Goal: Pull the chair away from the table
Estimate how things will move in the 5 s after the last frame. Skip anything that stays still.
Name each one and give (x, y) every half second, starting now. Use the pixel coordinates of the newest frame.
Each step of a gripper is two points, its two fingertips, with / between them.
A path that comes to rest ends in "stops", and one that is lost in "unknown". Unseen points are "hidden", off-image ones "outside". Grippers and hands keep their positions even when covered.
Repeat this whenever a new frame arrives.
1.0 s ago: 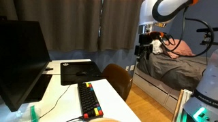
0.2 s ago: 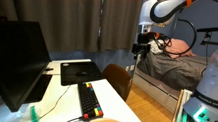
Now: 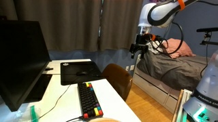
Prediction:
brown chair: (109, 92) (109, 92) (109, 92) (109, 92) (109, 92) (111, 92) (118, 92) (123, 91) (123, 91) (125, 89) (129, 87)
gripper: (141, 58)/(132, 58) (134, 61)/(126, 61) (127, 66)/(120, 65) (124, 69)/(117, 68) (123, 73)/(119, 73) (123, 73)/(121, 72) (131, 69)/(129, 70) (137, 67)/(135, 67) (136, 67)/(134, 68) (137, 65)/(135, 66) (141, 63)/(140, 64)

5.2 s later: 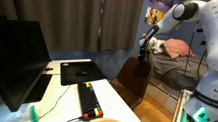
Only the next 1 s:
gripper: (143, 60)/(140, 62) (143, 54)/(138, 56) (143, 56)/(138, 58)

